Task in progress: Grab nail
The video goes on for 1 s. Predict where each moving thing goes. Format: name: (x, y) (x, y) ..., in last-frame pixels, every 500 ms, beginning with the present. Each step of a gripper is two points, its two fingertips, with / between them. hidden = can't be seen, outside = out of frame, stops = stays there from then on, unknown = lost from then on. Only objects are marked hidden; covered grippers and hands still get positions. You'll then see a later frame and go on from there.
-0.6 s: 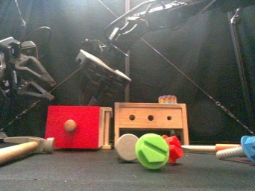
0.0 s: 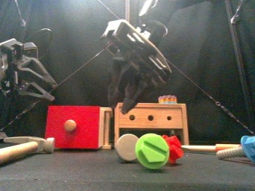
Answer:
wooden nail: (127, 148) (127, 148) (142, 149)
green plastic screw: (152, 151) (152, 151) (175, 151)
red plastic nut: (171, 149) (171, 149) (188, 149)
right gripper: (112, 108)/(124, 113) (114, 147)/(139, 144) (126, 155)/(136, 149)

